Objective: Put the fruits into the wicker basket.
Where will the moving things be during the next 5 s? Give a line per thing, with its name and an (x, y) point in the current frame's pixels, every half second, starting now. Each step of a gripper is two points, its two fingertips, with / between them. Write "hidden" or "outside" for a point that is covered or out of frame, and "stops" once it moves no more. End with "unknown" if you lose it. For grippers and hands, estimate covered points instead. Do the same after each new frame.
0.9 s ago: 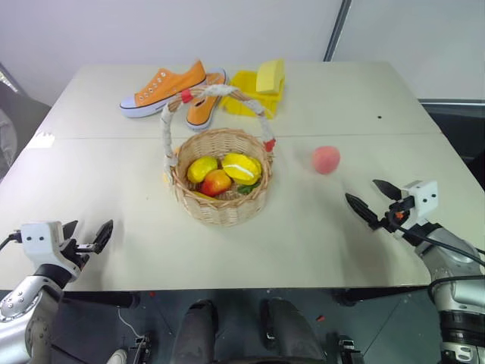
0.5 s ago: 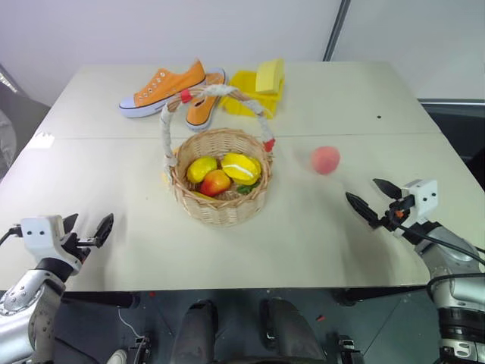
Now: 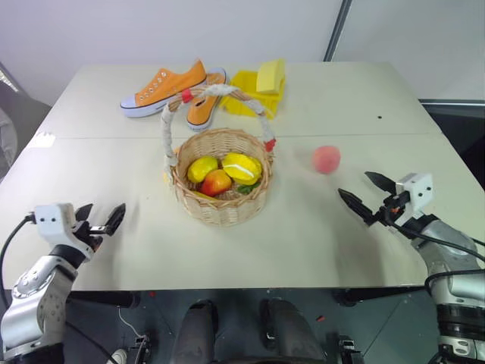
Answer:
yellow-orange mango: (174, 165) (174, 165) (176, 165) (177, 164) (155, 159) (136, 169) (186, 178) (237, 187) stops
pink peach: (325, 159) (325, 159) (325, 159) (325, 159) (325, 159) (330, 161) (327, 160) (325, 159) (327, 155) (300, 176) (235, 170)
left gripper: (125, 203)/(93, 203) (158, 172)/(137, 173) (171, 168)/(157, 166) (173, 167)/(166, 164) (154, 158)/(150, 155) (127, 173)/(117, 168) (174, 177)/(160, 162) (220, 180)/(202, 157) (219, 187)/(201, 163) (179, 181)/(160, 161) (172, 183)/(152, 163)
right gripper: (338, 189)/(365, 172) (309, 200)/(325, 166) (291, 205)/(304, 163) (281, 206)/(293, 161) (278, 205)/(289, 158) (288, 194)/(300, 152) (302, 173)/(322, 146) (315, 152)/(343, 141) (315, 154)/(339, 145) (288, 189)/(307, 163) (227, 181)/(248, 153)

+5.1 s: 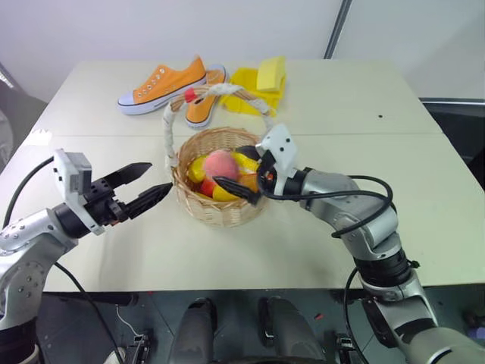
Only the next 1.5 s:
yellow-orange mango: (238, 188) (233, 187) (233, 177) (343, 140)
pink peach: (221, 167) (194, 180) (192, 166) (322, 118)
wicker basket: (222, 168) (217, 168) (217, 157) (350, 121)
left gripper: (173, 184)/(152, 164) (179, 184)/(159, 162) (189, 181)/(170, 161) (202, 179)/(184, 158)
right gripper: (213, 177)/(235, 149) (257, 178)/(277, 151) (261, 144)/(269, 140) (396, 118)/(404, 118)

